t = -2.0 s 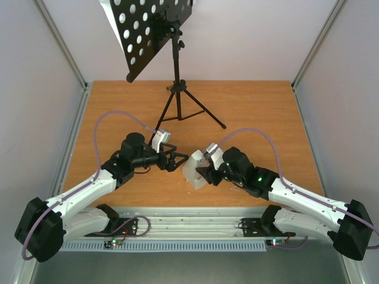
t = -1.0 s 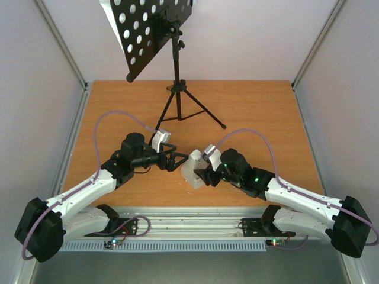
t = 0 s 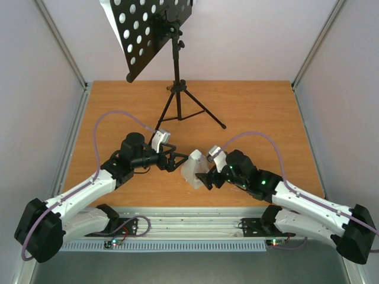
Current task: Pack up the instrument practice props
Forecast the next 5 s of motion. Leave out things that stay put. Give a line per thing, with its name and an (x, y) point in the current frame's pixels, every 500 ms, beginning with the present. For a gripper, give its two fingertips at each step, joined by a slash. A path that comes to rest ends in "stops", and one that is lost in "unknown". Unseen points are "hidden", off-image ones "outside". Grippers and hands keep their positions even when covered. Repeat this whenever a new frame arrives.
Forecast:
robot's left gripper: (176, 147)/(187, 157) (182, 143)/(197, 156) (187, 146)/(204, 160) (191, 150)/(208, 165) (193, 151)/(203, 161) (194, 152)/(202, 160) (191, 150)/(205, 163) (185, 154)/(200, 169) (176, 168)/(189, 178) (174, 167)/(188, 177) (172, 165)/(187, 175)
robot's right gripper: (198, 177)/(209, 156) (211, 171)/(227, 153) (233, 157)/(256, 146) (237, 159)/(261, 149) (239, 160)/(262, 150) (239, 160)/(262, 150) (239, 160)/(263, 150) (229, 168)/(249, 159) (214, 180)/(228, 174) (208, 173)/(220, 170) (203, 168)/(215, 164)

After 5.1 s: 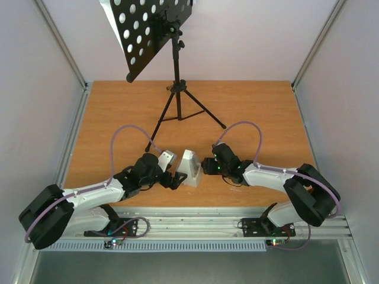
robot's left gripper: (171, 165)/(186, 175) (169, 170)/(186, 182) (171, 171)/(187, 183) (171, 171)/(187, 183) (168, 174)/(184, 186) (170, 174)/(186, 186) (169, 175)/(187, 186) (172, 175)/(186, 184) (173, 175)/(186, 183) (170, 170)/(187, 182) (156, 160)/(174, 171)
robot's right gripper: (202, 166)/(213, 162) (201, 163)/(215, 158) (206, 167)/(221, 161) (202, 173)/(218, 166) (200, 174)/(217, 167) (200, 174)/(217, 168) (200, 174)/(216, 168) (200, 174)/(216, 168) (200, 174)/(216, 168) (201, 173)/(218, 166) (211, 170)/(230, 163)

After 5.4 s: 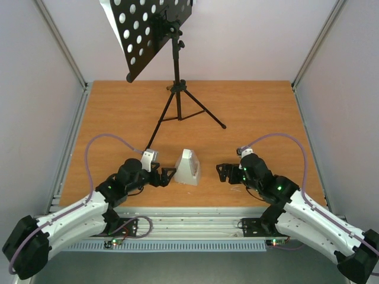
white pyramid metronome: (188, 168) (188, 168) (190, 168) (202, 170) (216, 172) (219, 173) (219, 173) (220, 171) (231, 160) (246, 153) (246, 153)
robot's left gripper: (159, 164)/(175, 169) (158, 166)/(173, 165) (168, 170)/(176, 167) (184, 172)/(190, 170) (200, 169)/(206, 168) (189, 161)/(198, 164) (192, 178)/(202, 188) (203, 172)/(213, 184) (217, 163)/(226, 172) (231, 154)/(241, 164) (202, 148)/(216, 160)
robot's right gripper: (217, 170)/(236, 163) (223, 169)/(243, 162) (225, 169)/(246, 161) (225, 170)/(245, 161) (227, 172)/(246, 161) (228, 180)/(246, 173) (227, 182)/(245, 176) (230, 176)/(249, 171) (232, 173)/(252, 167) (239, 172)/(260, 167) (242, 170)/(264, 163)

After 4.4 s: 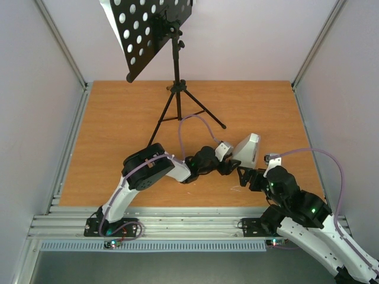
black tripod music stand: (166, 59) (166, 59) (166, 59) (166, 59) (166, 59) (163, 62) (158, 69) (159, 76) (160, 82) stops
sheet music page with folded corner: (127, 21) (127, 21) (127, 21) (127, 21) (127, 21) (123, 24) (115, 31) (117, 40) (118, 49) stops
robot's left gripper: (232, 155)/(240, 163) (210, 151)/(223, 164) (160, 123)/(177, 125) (158, 108)/(175, 110) (167, 106)/(173, 108) (168, 106)/(171, 108) (161, 122)/(164, 123) (166, 135)/(169, 135) (152, 136)/(172, 137) (123, 133)/(146, 130) (120, 129)/(141, 128)
robot's right gripper: (238, 171)/(259, 167) (242, 170)/(263, 164) (241, 169)/(263, 161) (237, 169)/(258, 160) (237, 169)/(258, 160) (237, 169)/(258, 160) (232, 169)/(253, 159) (227, 168)/(247, 159) (224, 169)/(243, 160) (202, 147)/(217, 140) (167, 109)/(181, 100)

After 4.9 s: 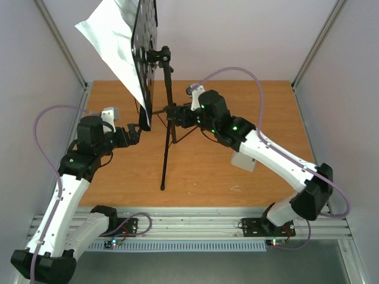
black tripod music stand: (160, 83) (156, 83) (150, 83) (170, 97) (185, 105) (193, 105) (194, 104) (196, 104) stops
sheet music page with folded corner: (118, 49) (112, 49) (105, 48) (147, 86) (180, 105) (196, 102) (199, 98) (201, 99) (202, 100) (204, 99) (207, 102)
white sheet music page: (133, 15) (128, 15) (123, 14) (134, 34) (139, 49) (139, 54) (138, 54) (138, 56) (139, 57) (138, 57) (136, 59)
robot's left gripper: (120, 129)/(141, 126) (109, 132)/(133, 133) (108, 134)/(132, 135) (130, 138)/(148, 145) (158, 144)/(170, 155) (169, 141)/(178, 153) (172, 150)/(176, 156) (169, 150)/(176, 159) (175, 149)/(179, 154) (175, 149)/(178, 153) (173, 150)/(176, 154)
robot's right gripper: (170, 112)/(183, 103) (158, 101)/(166, 93) (157, 97)/(160, 93) (165, 118)/(167, 113) (177, 130)/(177, 125) (181, 131)/(181, 126) (182, 131)/(182, 126) (183, 131)/(183, 126) (183, 132)/(183, 127) (184, 130)/(184, 125) (192, 143)/(196, 127)

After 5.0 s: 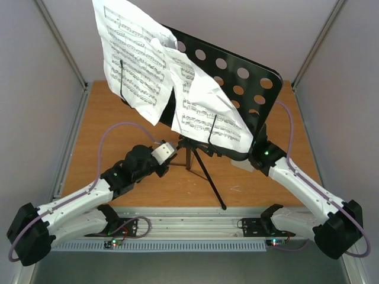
black tripod music stand: (198, 106) (181, 82) (177, 77) (176, 75) stops
sheet music page with folded corner: (207, 102) (196, 71) (194, 64) stops
white sheet music page: (136, 59) (115, 52) (111, 51) stops
robot's left gripper: (173, 150)/(175, 153) (163, 140)/(167, 142) (157, 134)/(169, 139) (150, 138)/(168, 146) (152, 133)/(156, 149) (156, 95)/(168, 103) (154, 83)/(168, 88) (159, 81)/(169, 84) (163, 82)/(172, 86) (153, 90)/(164, 94) (157, 95)/(169, 98)
robot's right gripper: (193, 144)/(198, 127) (215, 147)/(227, 130) (230, 152)/(245, 137) (229, 142)/(244, 125) (219, 126)/(230, 110) (207, 100)/(217, 89) (202, 93)/(211, 85) (196, 92)/(203, 85) (195, 90)/(199, 87) stops

